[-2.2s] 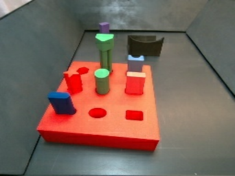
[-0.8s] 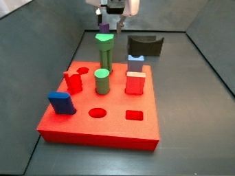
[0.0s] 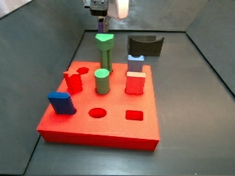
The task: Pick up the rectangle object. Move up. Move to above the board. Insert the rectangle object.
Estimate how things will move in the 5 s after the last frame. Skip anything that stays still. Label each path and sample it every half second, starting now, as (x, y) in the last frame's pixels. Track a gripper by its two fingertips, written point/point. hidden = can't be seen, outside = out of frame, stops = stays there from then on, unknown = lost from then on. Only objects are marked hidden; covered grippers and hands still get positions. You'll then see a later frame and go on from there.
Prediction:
purple rectangular block: (104, 36) (103, 32) (102, 29) (103, 20) (105, 9) (109, 0) hidden hidden hidden hidden hidden
gripper: (107, 32)/(101, 29) (106, 32)/(100, 28) (105, 31)/(99, 28) (105, 18)/(99, 16) outside outside outside outside outside outside outside

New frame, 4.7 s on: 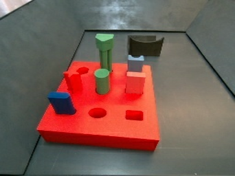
purple rectangular block: hidden hidden hidden (106, 7) (112, 40) (112, 66) (115, 81) (115, 79) (127, 72) (137, 73) (137, 86)
gripper: outside outside outside outside (125, 33)/(106, 28) (121, 61)/(109, 51) (123, 79)/(115, 67) (115, 77)/(110, 63) (131, 71)/(127, 58) (142, 73)/(139, 61) (142, 88)/(139, 75)

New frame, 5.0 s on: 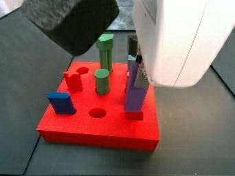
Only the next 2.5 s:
purple rectangular block: (137, 86) (138, 94) (140, 96) (143, 96) (144, 98) (144, 101)
red peg board: (104, 103) (104, 103) (106, 102) (110, 97) (110, 98) (109, 101)
gripper: (142, 88)/(139, 75) (144, 95)/(141, 82) (142, 98)/(141, 84) (145, 104)/(146, 91) (147, 107)/(143, 94) (149, 107)/(142, 94)

